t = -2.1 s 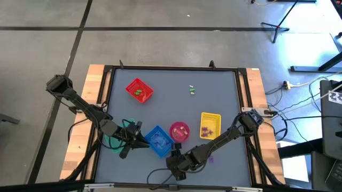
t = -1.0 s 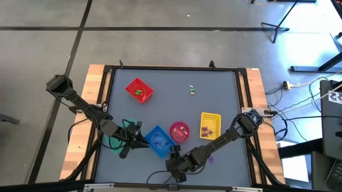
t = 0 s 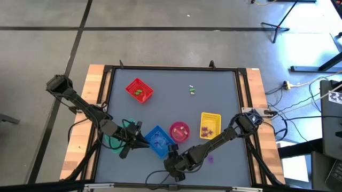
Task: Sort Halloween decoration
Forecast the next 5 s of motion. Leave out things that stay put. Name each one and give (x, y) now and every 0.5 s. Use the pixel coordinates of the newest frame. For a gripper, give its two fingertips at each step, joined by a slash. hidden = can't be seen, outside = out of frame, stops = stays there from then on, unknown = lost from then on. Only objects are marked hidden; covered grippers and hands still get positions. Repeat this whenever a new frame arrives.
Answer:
robot's left gripper: (150, 145)/(149, 147) (150, 145)/(149, 147) (150, 145)/(149, 147) (150, 145)/(149, 147) (150, 145)/(149, 147) (150, 145)/(149, 147) (150, 145)/(149, 147) (150, 145)/(149, 147) (150, 145)/(149, 147) (153, 133)/(153, 135) (158, 115)/(158, 117)
robot's right gripper: (169, 166)/(167, 160) (169, 167)/(168, 161) (170, 165)/(169, 163) (170, 165)/(169, 163) (169, 166)/(169, 165) (166, 169)/(166, 167) (159, 154)/(159, 153) (156, 143)/(156, 141) (162, 143)/(160, 137) (182, 125)/(180, 118) (198, 107)/(198, 100)

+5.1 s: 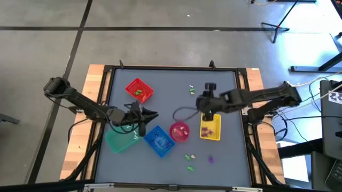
robot's right gripper: (198, 102)/(199, 96) (195, 93)/(197, 87) (192, 96)/(194, 90) (190, 95)/(191, 90) (190, 93)/(193, 89) (190, 94)/(193, 91) (190, 95)/(193, 91) (190, 96)/(193, 92) (190, 97)/(193, 93) (191, 96)/(192, 95) (186, 96)/(187, 95)

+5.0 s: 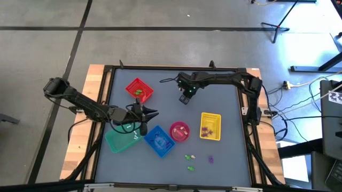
robot's left gripper: (158, 111)/(159, 113) (158, 112)/(159, 114) (159, 115)/(159, 117) (159, 114)/(159, 117) (159, 114)/(159, 116) (159, 115)/(159, 117) (158, 118)/(158, 120) stops
robot's right gripper: (186, 96)/(187, 95) (174, 110)/(175, 108) (174, 128)/(174, 126) (177, 128)/(177, 126) (174, 129)/(174, 127) (174, 129)/(173, 127) (171, 131)/(171, 124) (175, 144)/(173, 136) (189, 160)/(187, 151) (206, 168)/(206, 159) (212, 158)/(217, 151)

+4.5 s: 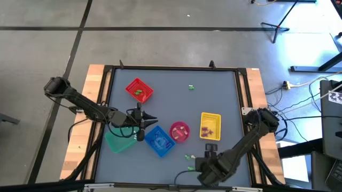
robot's right gripper: (206, 168)/(206, 159) (212, 158)/(217, 151) (218, 157)/(223, 151) (208, 157)/(211, 154) (208, 158)/(211, 154) (209, 158)/(212, 154) (209, 158)/(212, 155) (208, 155)/(210, 151) (213, 163)/(212, 157) stops

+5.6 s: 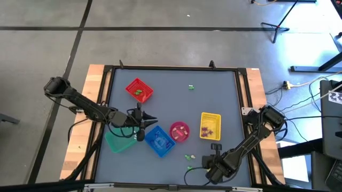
purple toy spider: hidden hidden hidden (204, 129) hidden hidden (212, 125) stops
robot's right gripper: (211, 161)/(211, 161) (201, 144)/(201, 144) (204, 137)/(204, 137) (212, 126)/(212, 126) (212, 125)/(213, 123) (210, 130)/(211, 125) (193, 156)/(194, 151) (192, 161)/(192, 156) (192, 158)/(192, 153) stops

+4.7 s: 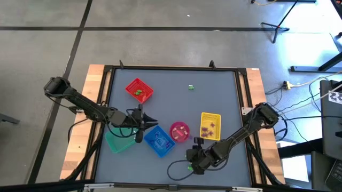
robot's left gripper: (158, 122)/(158, 124) (158, 122)/(158, 124) (158, 122)/(158, 124) (158, 122)/(158, 124) (158, 121)/(158, 123) (157, 116)/(157, 119) stops
robot's right gripper: (190, 158)/(190, 153) (192, 158)/(192, 153) (192, 158)/(192, 154) (192, 158)/(192, 156) (182, 151)/(182, 148) (174, 133)/(174, 130) (174, 134)/(174, 131) (178, 121)/(178, 113) (190, 94)/(190, 87) (193, 88)/(194, 82) (192, 90)/(192, 84)

